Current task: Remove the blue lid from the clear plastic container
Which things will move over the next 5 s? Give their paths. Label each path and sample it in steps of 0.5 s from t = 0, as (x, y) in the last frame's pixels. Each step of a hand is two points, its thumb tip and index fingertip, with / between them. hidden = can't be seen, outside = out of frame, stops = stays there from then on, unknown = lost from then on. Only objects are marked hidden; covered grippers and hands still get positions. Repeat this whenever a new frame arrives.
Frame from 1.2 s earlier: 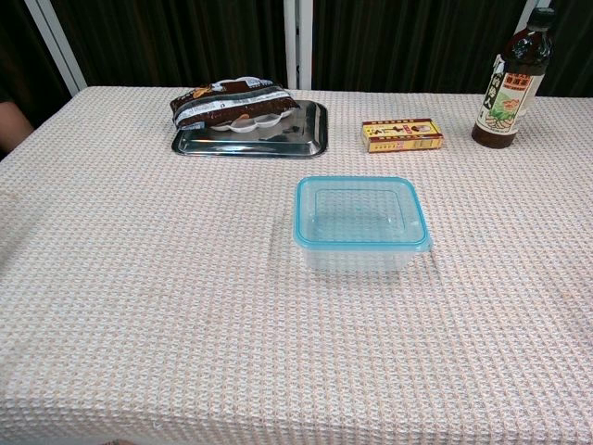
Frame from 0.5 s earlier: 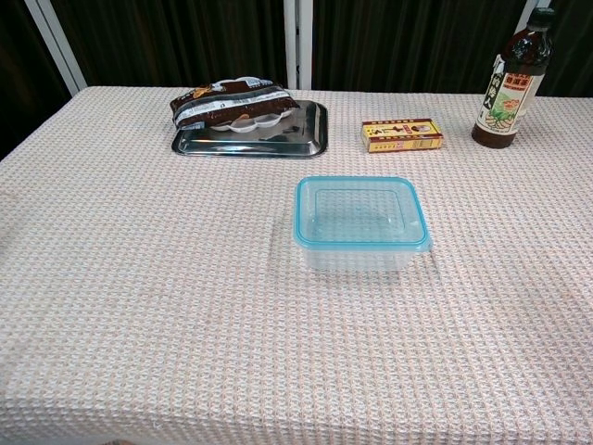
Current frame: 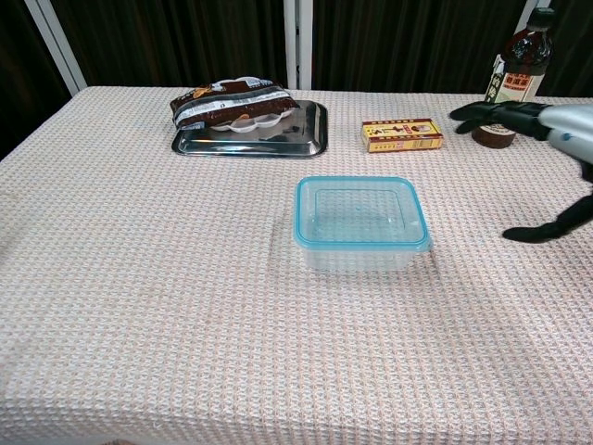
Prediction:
blue plastic lid: (359, 212) (332, 207) (305, 200) (305, 200) (306, 199) (306, 199) (306, 200) (309, 203) (317, 213) stops
clear plastic container: (359, 225) (331, 220) (304, 212) (304, 212) (305, 212) (305, 212) (305, 212) (308, 216) (316, 225) stops
left robot hand: outside outside (0, 199)/(59, 120) (201, 248)/(295, 167) (248, 239)/(339, 171) (255, 233)/(341, 170) (259, 231)/(335, 170) (269, 240)/(328, 176) (281, 254)/(331, 184) (286, 258)/(333, 186) (285, 259)/(331, 187)
right robot hand: (503, 235)/(450, 115) (387, 247)/(330, 141) (382, 223)/(321, 108) (537, 163)/(501, 7) (554, 179)/(521, 24) (555, 192)/(519, 43) (535, 212)/(491, 70) (464, 246)/(424, 133) (385, 264)/(364, 218) (361, 269)/(344, 229) (356, 259)/(343, 218)

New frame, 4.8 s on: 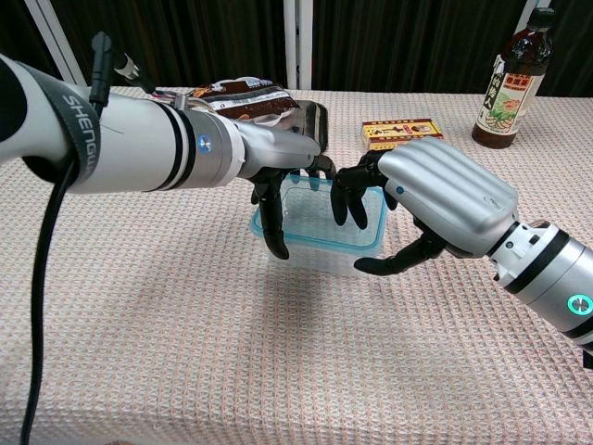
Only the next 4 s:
blue plastic lid: (320, 214) (319, 209) (319, 206) (318, 206) (318, 202) (328, 190) (385, 156) (428, 160) (444, 198)
left robot hand: (286, 259)/(332, 186) (284, 259)/(330, 187) (282, 260)/(330, 188) (281, 262)/(330, 189) (279, 265)/(334, 185) (260, 249)/(318, 163) (195, 205)/(248, 110) outside outside
right robot hand: (355, 264)/(340, 223) (358, 252)/(347, 209) (361, 238)/(354, 194) (358, 226)/(351, 192) (352, 221)/(350, 205) (361, 209)/(364, 200) (416, 171)/(420, 162) outside outside

